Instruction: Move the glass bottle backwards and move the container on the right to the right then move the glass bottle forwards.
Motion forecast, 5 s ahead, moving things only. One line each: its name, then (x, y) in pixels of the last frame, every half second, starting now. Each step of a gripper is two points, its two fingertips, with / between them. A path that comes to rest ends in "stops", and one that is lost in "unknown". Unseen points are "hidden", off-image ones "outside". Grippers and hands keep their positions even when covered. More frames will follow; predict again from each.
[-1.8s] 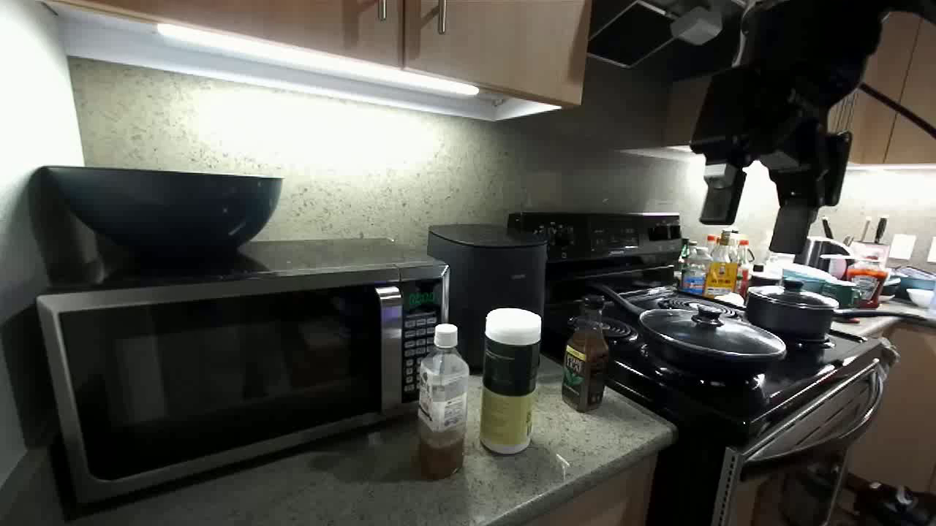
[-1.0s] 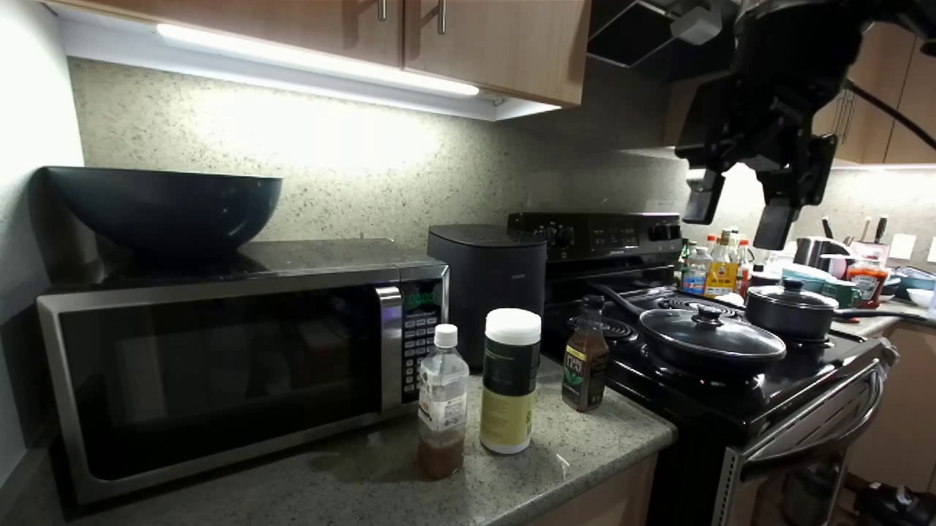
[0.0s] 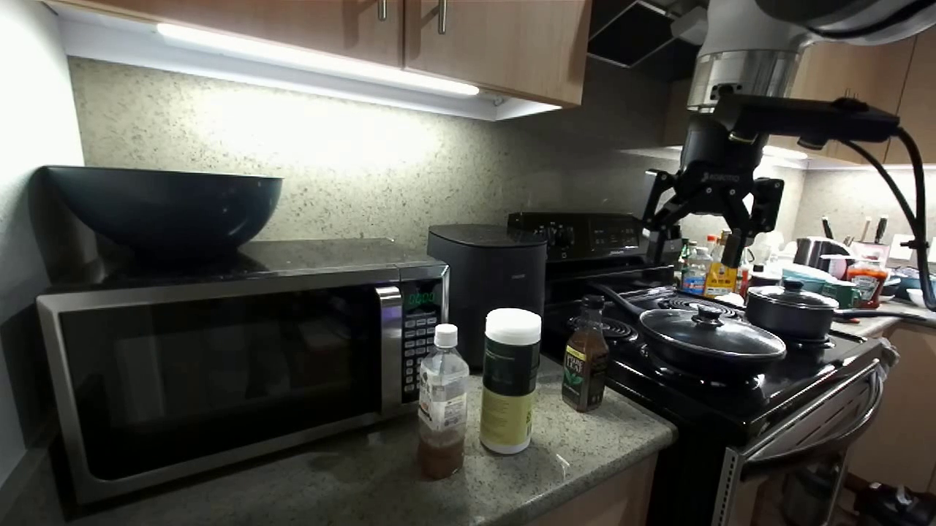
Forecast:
gripper: (726, 266)/(655, 263) (716, 278)/(648, 274) (678, 293)/(618, 288) (670, 295)/(612, 290) (668, 312)/(619, 315) (658, 315)/(611, 318) (633, 311)/(593, 317) (617, 303)/(582, 309) (608, 319)/(588, 322) (603, 324)/(595, 325) (611, 319)/(586, 324)

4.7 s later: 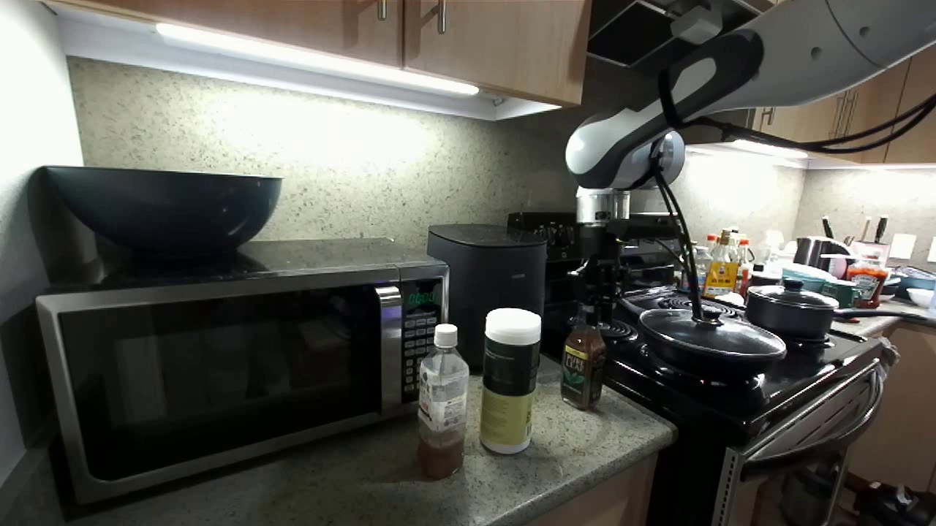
glass dressing bottle: (584, 358) (584, 357) (585, 357) (585, 357) (585, 357) (579, 354) (554, 343) (536, 339) (526, 348) (513, 351) (501, 351)
gripper: (606, 323)/(593, 325) (612, 316)/(583, 321) (612, 309)/(579, 316) (604, 313)/(576, 319) (597, 318)/(583, 322) (594, 316)/(578, 319) (564, 301)/(546, 304) (541, 294)/(522, 296) (539, 302)/(520, 304) (521, 311)/(503, 314) (510, 313)/(492, 317)

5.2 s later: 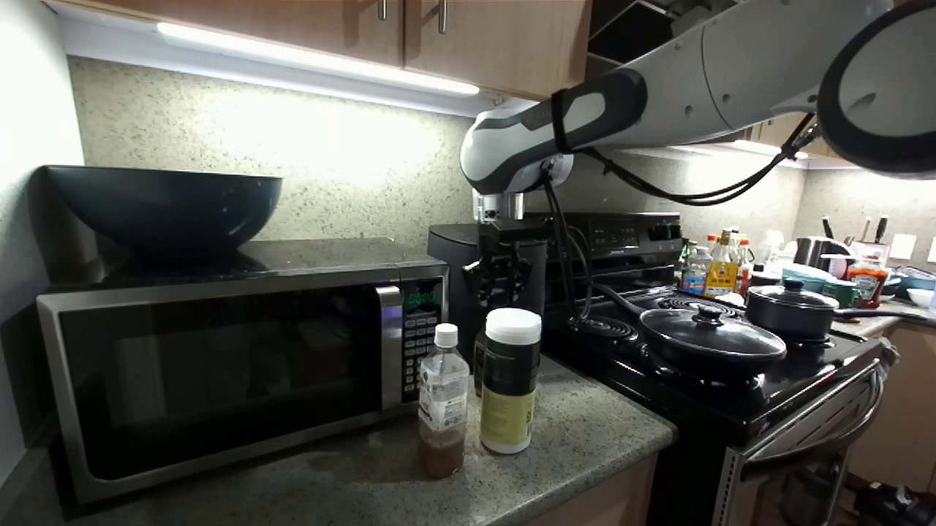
gripper: (508, 313)/(490, 317) (512, 292)/(477, 299) (520, 266)/(481, 276) (530, 237)/(487, 246) (537, 238)/(492, 246) (527, 262)/(481, 271) (536, 269)/(490, 280) (543, 285)/(496, 299) (550, 306)/(502, 320) (548, 311)/(501, 325) (536, 315)/(491, 330)

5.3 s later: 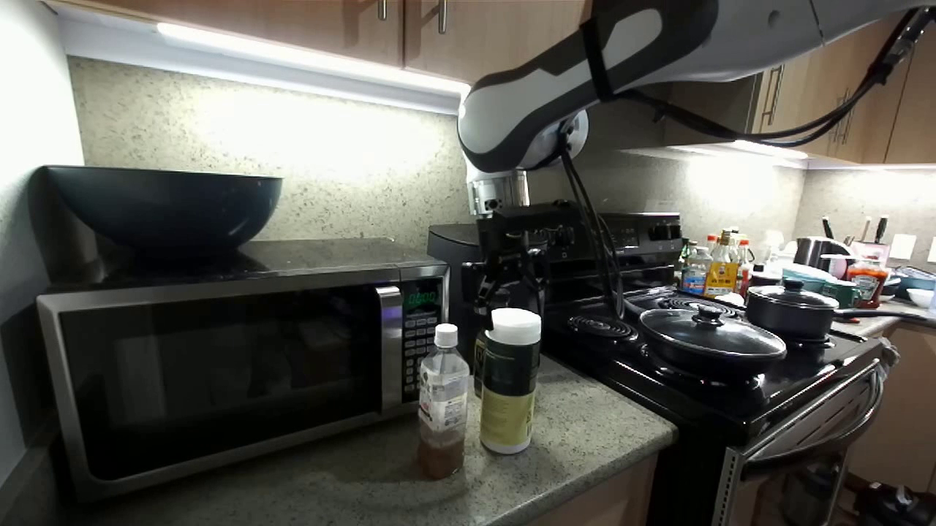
wipes container with white lid: (509, 381) (511, 380) (525, 377) (549, 370) (563, 373) stops
gripper: (535, 314)/(491, 328) (534, 314)/(495, 327) (549, 313)/(508, 325) (576, 311)/(531, 320) (591, 313)/(544, 320) (596, 310)/(550, 315) (607, 295)/(561, 294) (606, 296)/(556, 296) (595, 304)/(550, 309) (597, 314)/(559, 321) (591, 317)/(557, 325)

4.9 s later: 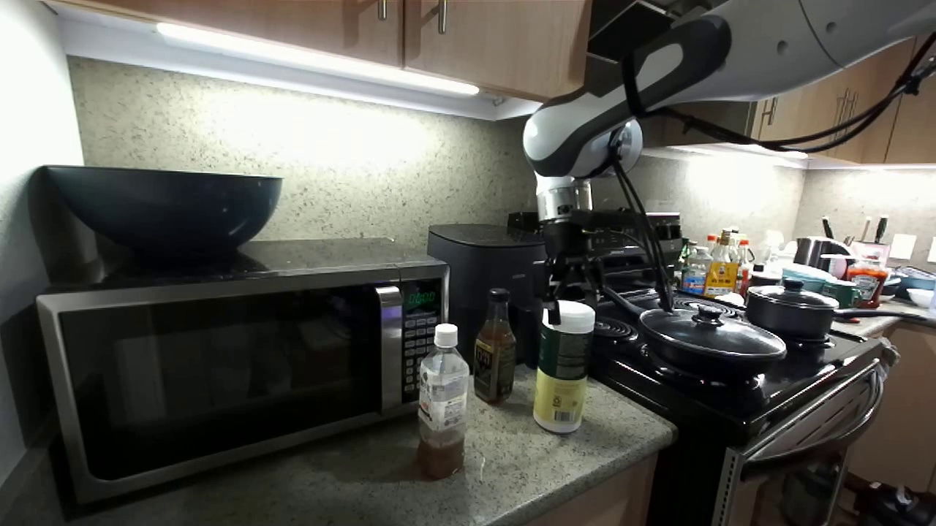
wipes container with white lid: (563, 367) (567, 364) (588, 351) (600, 353) (600, 360) stops
gripper: (592, 317)/(557, 325) (592, 316)/(560, 324) (613, 309)/(576, 315) (627, 311)/(588, 316) (627, 316)/(585, 320) (629, 317)/(583, 321) (632, 317)/(584, 321) (636, 278)/(584, 281) (616, 264)/(563, 268) (577, 290)/(530, 300) (572, 295)/(526, 304)

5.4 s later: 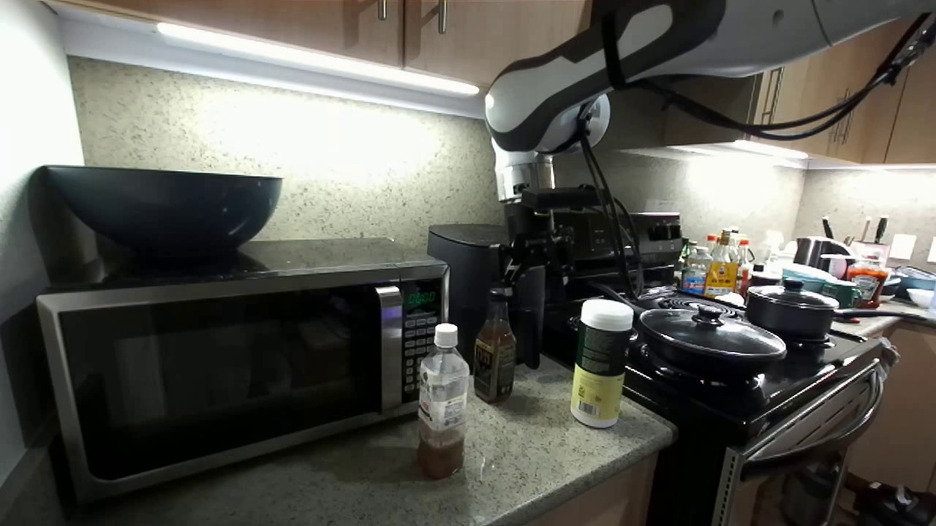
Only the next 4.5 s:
gripper: (559, 300)/(517, 310) (534, 303)/(495, 312) (530, 307)/(492, 316) (519, 308)/(481, 317) (516, 300)/(484, 307) (517, 300)/(503, 303) (523, 298)/(501, 302) (526, 300)/(488, 307) (517, 303)/(489, 309) (510, 305)/(493, 309)

